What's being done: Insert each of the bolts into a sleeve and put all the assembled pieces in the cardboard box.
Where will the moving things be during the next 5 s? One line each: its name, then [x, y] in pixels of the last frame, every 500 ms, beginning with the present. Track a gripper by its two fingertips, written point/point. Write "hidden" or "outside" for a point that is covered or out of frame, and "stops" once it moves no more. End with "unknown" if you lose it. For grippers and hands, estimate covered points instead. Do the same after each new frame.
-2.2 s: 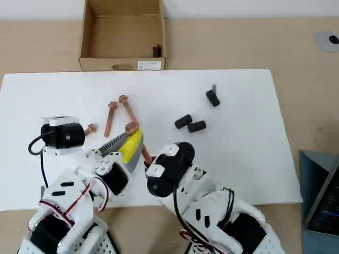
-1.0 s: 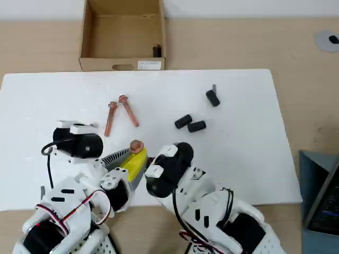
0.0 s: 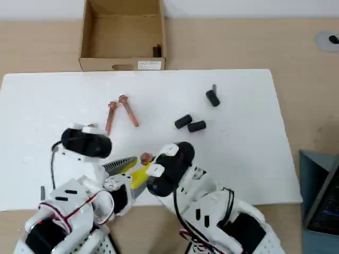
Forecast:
copper bolt: [155, 171] [156, 172] [168, 159] hidden hidden hidden hidden hidden hidden hidden hidden
black sleeve: [153, 167] [154, 167] [166, 155] hidden hidden hidden hidden hidden hidden hidden hidden
left gripper: [137, 158]/[153, 163] [124, 148]/[147, 151] [80, 133]/[84, 134] [79, 143]/[83, 144] [77, 152]/[82, 152] stops
right gripper: [148, 171]/[159, 165] [149, 171]/[160, 165] [161, 159]/[172, 152] [160, 117]/[171, 111] [156, 77]/[167, 71] [142, 52]/[152, 45] [137, 53]/[146, 45] [134, 53]/[146, 38] [134, 48]/[150, 28] [156, 54]/[173, 36] [189, 67]/[207, 55]

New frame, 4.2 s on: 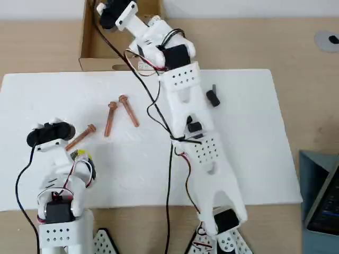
black sleeve: [212, 98] [212, 98] [212, 98] [212, 98] [212, 98] [211, 96] [208, 92] [206, 88] hidden hidden hidden
left gripper: [77, 150]/[82, 150] [77, 150]/[82, 150] [77, 150]/[82, 150] [77, 150]/[82, 150] [77, 150]/[82, 150] [77, 150]/[82, 150] [77, 150]/[82, 150] [77, 150]/[82, 150] [78, 148]/[82, 148] [75, 140]/[80, 140] [80, 132]/[88, 132]
right gripper: [136, 46]/[152, 25] [169, 59]/[187, 44] [203, 73]/[221, 62] [212, 89]/[231, 79] [206, 98]/[224, 88] [204, 97]/[220, 88] [202, 93]/[216, 85] [200, 89]/[212, 83] [209, 95]/[220, 90] [227, 122]/[240, 119] [232, 140]/[245, 138]

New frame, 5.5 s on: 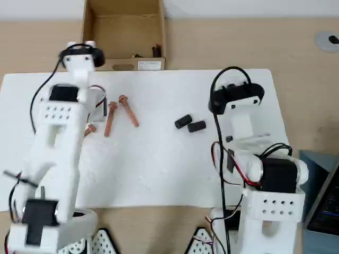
copper bolt: [110, 119] [110, 119] [110, 119] [110, 119] [108, 119] [98, 114] [96, 125] [94, 130] [106, 132] [121, 133] [128, 134]
left gripper: [87, 113]/[100, 110] [99, 111]/[115, 103] [102, 111]/[122, 99] [105, 113]/[122, 102] [104, 113]/[112, 112] [93, 106]/[102, 106] [92, 112]/[104, 111] [87, 121]/[98, 119] [97, 124]/[108, 122] [110, 127]/[122, 124] [116, 128]/[128, 125]
right gripper: [232, 141]/[245, 139] [241, 141]/[254, 139] [241, 141]/[254, 139] [241, 141]/[254, 139] [241, 141]/[254, 139] [244, 137]/[257, 135] [242, 148]/[254, 147] [221, 151]/[234, 148] [189, 156]/[201, 151] [155, 161]/[166, 154] [140, 165]/[150, 157]

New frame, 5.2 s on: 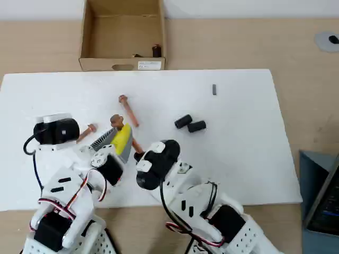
copper bolt: [128, 134] [129, 135] [137, 147] [144, 156] [148, 161] hidden hidden hidden hidden hidden hidden
left gripper: [117, 129]/[128, 125] [118, 129]/[129, 126] [126, 140]/[138, 138] [124, 143]/[134, 142] [108, 133]/[114, 134] [92, 135]/[97, 135] [77, 139]/[81, 139] [70, 141]/[75, 141] stops
right gripper: [139, 166]/[149, 158] [141, 162]/[151, 155] [141, 162]/[151, 155] [141, 162]/[152, 155] [141, 162]/[152, 155] [153, 151]/[164, 144] [168, 138]/[180, 131] [166, 88]/[177, 82] [147, 51]/[156, 45] [136, 52]/[144, 45] [133, 54]/[151, 39]

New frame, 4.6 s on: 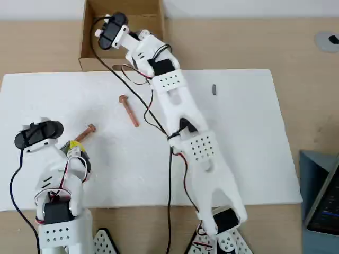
right gripper: [135, 54]/[142, 46] [133, 54]/[153, 37] [133, 51]/[157, 30] [140, 54]/[158, 34] [160, 54]/[178, 36] [184, 60]/[202, 45] [204, 89]/[225, 86] [199, 114]/[220, 120] [192, 117]/[212, 126] [188, 117]/[207, 128] [184, 119]/[201, 129]

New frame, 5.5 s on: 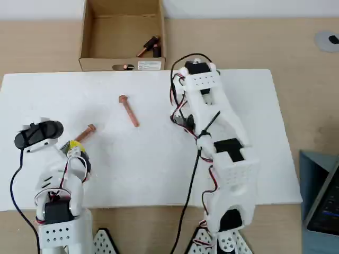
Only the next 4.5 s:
black sleeve: [190, 123] hidden hidden hidden hidden [238, 137] [238, 144] stops
left gripper: [70, 141]/[74, 141] [70, 141]/[74, 141] [70, 141]/[74, 141] [71, 138]/[76, 137] [74, 131]/[82, 126] [86, 117]/[97, 108] [105, 105]/[123, 94] [113, 104]/[131, 93] [120, 106]/[132, 99] [123, 107]/[132, 103]
right gripper: [184, 121]/[197, 125] [189, 113]/[202, 117] [195, 105]/[207, 109] [204, 106]/[217, 111] [220, 123]/[232, 128] [231, 137]/[244, 143] [231, 144]/[243, 149] stops

